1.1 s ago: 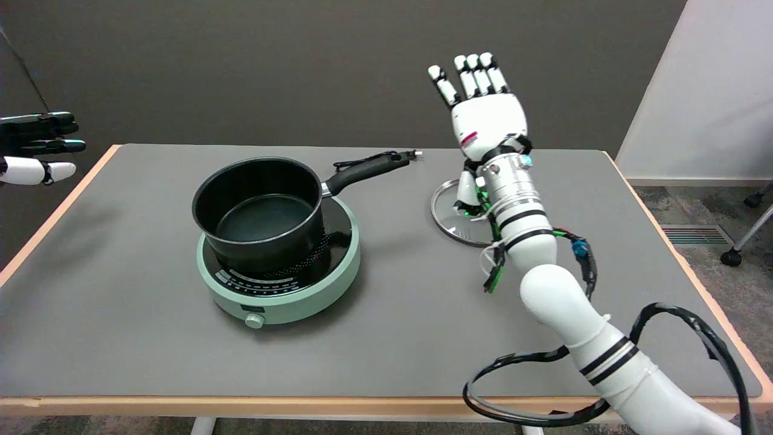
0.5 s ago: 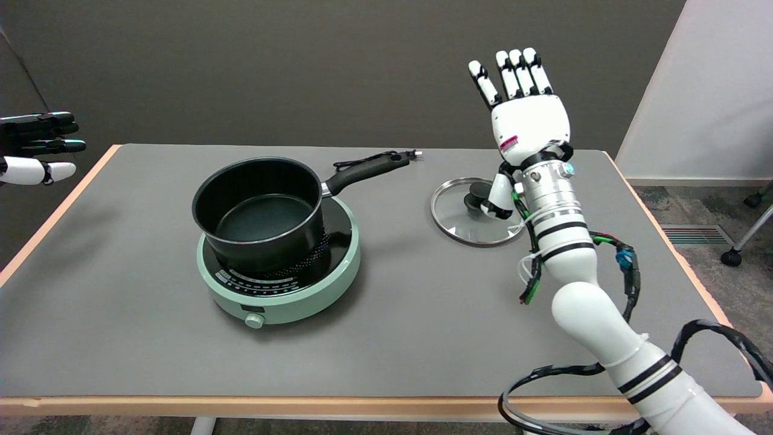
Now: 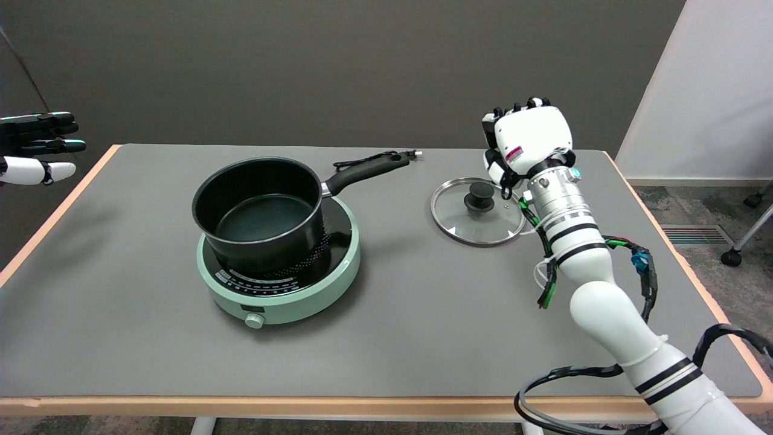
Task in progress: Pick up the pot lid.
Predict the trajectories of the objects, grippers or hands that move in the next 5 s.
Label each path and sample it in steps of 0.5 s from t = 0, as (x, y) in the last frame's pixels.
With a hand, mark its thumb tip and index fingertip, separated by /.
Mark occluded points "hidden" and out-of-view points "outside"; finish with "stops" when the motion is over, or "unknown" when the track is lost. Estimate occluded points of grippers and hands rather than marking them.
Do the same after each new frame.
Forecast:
right robot hand: (492, 164)/(489, 138) (489, 173)/(487, 150) (477, 184)/(479, 151) (474, 192)/(476, 159) (472, 198)/(474, 165) (471, 201)/(472, 170) (470, 204)/(469, 175) (470, 205)/(469, 179) (470, 205)/(471, 182) stops

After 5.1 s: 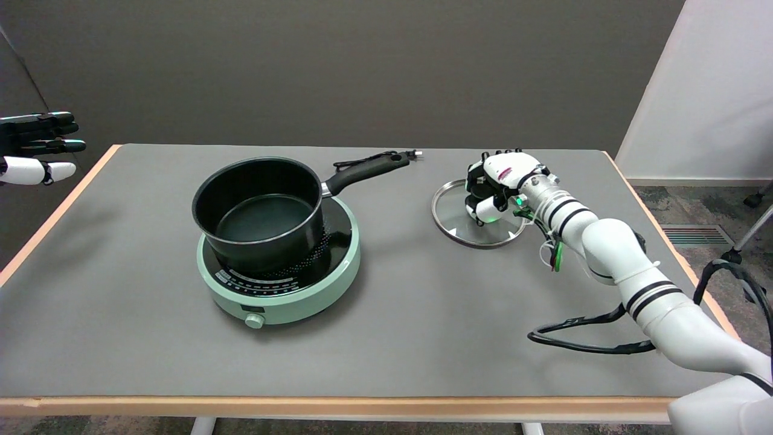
glass pot lid: (479, 213) (480, 211) (481, 209) (482, 208) (483, 211) (483, 211) (484, 203) (486, 195) (488, 172) (486, 129) (476, 88)
right robot hand: (470, 204)/(472, 187) (472, 203)/(472, 186) (474, 202)/(471, 186) (476, 202)/(471, 185) (477, 204)/(473, 187) (477, 204)/(474, 187) (478, 198)/(474, 181) (479, 192)/(475, 174) (482, 171)/(479, 152) (480, 127)/(477, 107) (467, 86)/(466, 59)

